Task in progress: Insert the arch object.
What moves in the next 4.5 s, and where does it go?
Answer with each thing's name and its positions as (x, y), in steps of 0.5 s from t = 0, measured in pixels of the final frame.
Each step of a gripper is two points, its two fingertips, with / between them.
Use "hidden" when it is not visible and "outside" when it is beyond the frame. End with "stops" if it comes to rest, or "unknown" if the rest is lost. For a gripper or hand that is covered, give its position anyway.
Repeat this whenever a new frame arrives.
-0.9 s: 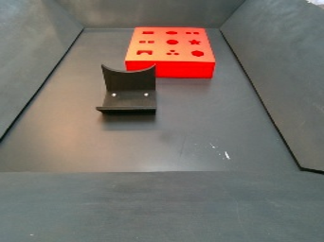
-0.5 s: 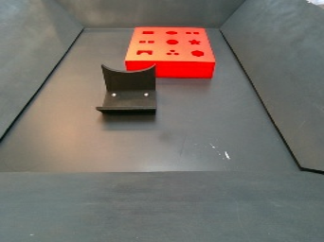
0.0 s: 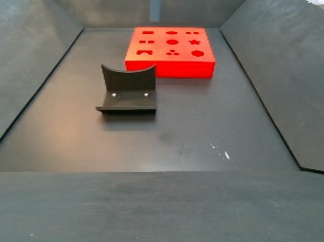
blue arch peg: (155, 6) (144, 15) (144, 21) (145, 23) (143, 24) (142, 24) (143, 27) (142, 31) (143, 37) (145, 44)
robot gripper: outside (150, 7)/(138, 5) (148, 17)/(140, 14) (147, 19)/(143, 16) (144, 21)/(142, 17) (141, 21)/(142, 17) (142, 24)/(143, 20) (141, 28)/(142, 24) (142, 35)/(143, 31) (145, 44)/(146, 40)

